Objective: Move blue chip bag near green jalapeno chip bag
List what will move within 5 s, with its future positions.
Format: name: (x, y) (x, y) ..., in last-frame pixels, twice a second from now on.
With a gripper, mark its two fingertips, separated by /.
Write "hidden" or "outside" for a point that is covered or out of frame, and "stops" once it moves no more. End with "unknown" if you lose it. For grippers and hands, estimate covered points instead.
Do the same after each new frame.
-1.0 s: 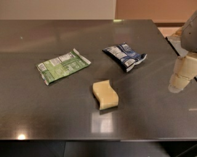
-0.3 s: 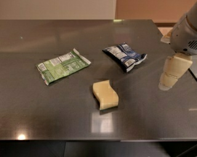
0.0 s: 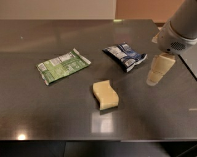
blue chip bag: (125, 57) (125, 57) (125, 57) (125, 57) (125, 57) (125, 57) (125, 57) (124, 56) (123, 55) (123, 54) (122, 51)
robot gripper: (151, 84)/(153, 41) (142, 79)/(148, 41) (134, 74)/(144, 41) (132, 68)/(141, 39) (131, 63)/(139, 37) (131, 65)/(136, 38) (130, 68)/(132, 41) (129, 71)/(129, 46) (127, 71)/(127, 52) (126, 65)/(125, 54) (123, 58)/(123, 52)

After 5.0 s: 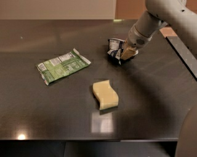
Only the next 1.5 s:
blue chip bag: (122, 51) (111, 48) (100, 45) (93, 44)
robot gripper: (123, 58)/(123, 52) (111, 51)/(112, 46) (100, 48)/(100, 43) (93, 47)/(93, 42)

